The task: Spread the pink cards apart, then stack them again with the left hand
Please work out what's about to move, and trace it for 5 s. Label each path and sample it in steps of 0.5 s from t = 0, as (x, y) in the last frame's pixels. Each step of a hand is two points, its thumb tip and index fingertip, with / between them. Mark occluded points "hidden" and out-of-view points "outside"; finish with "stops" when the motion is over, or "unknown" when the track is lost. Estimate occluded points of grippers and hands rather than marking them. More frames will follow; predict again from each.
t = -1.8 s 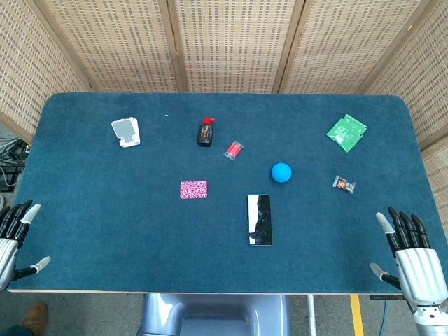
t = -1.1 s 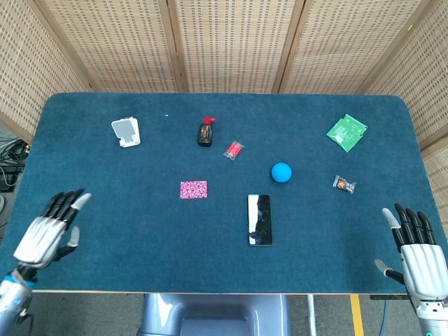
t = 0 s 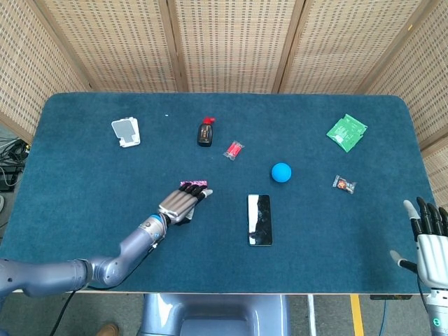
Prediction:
pink patterned card: (193, 190) (181, 184) (158, 178) (143, 176) (141, 176) (141, 176) (141, 176) hidden (141, 176) stops
pink patterned card: (193, 190) (187, 186) (184, 185) (184, 185) (184, 187) (175, 196) (160, 209) stops
left robot hand: (193, 210)/(211, 191) (182, 205)/(198, 188) (161, 199)/(176, 181) (154, 191)/(170, 172) (168, 197)/(185, 178) (168, 214)/(186, 197) (153, 219)/(171, 193) (164, 206)/(176, 170) (179, 202)/(187, 173) (184, 202)/(191, 176) (189, 202)/(195, 178)
right robot hand: (391, 252)/(406, 202) (389, 252)/(402, 202) (387, 252)/(399, 202) (384, 253)/(395, 202) (385, 253)/(398, 202) (386, 253)/(399, 202) (383, 253)/(394, 203) (383, 253)/(394, 202) (382, 251)/(392, 201) (382, 249)/(392, 199) (384, 248)/(394, 197)

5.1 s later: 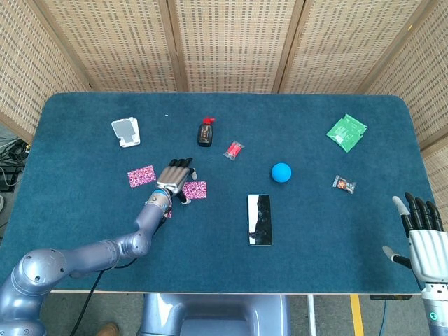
pink patterned card: (193, 190) (193, 190) (193, 190) (192, 188) (178, 182) (150, 174) (139, 175) stops
left robot hand: (190, 202)/(195, 178) (190, 202)/(195, 179) (189, 200)/(194, 180) (187, 199)/(192, 178) (175, 193)/(178, 173) (147, 185)/(148, 165) (137, 186)/(136, 167) (136, 186)/(135, 168) (137, 187)/(136, 166) (141, 187)/(140, 160) (152, 206)/(157, 180)

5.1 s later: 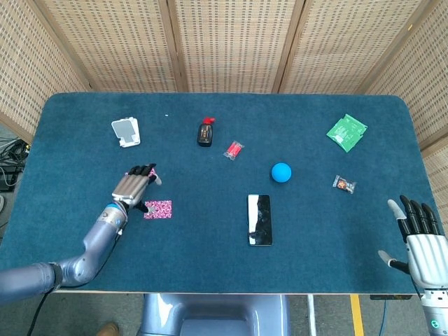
pink patterned card: (158, 209) (158, 209) (158, 209) (158, 209) (158, 209) (156, 202) (142, 182) (140, 175) stops
left robot hand: (153, 209)/(160, 183) (153, 219)/(160, 195) (154, 221)/(160, 198) (155, 221)/(160, 199) (155, 220)/(160, 200) (154, 214)/(158, 193) (142, 194)/(141, 173) (139, 186)/(136, 167) (140, 185)/(136, 167) (139, 185)/(137, 165) (145, 184)/(138, 147)

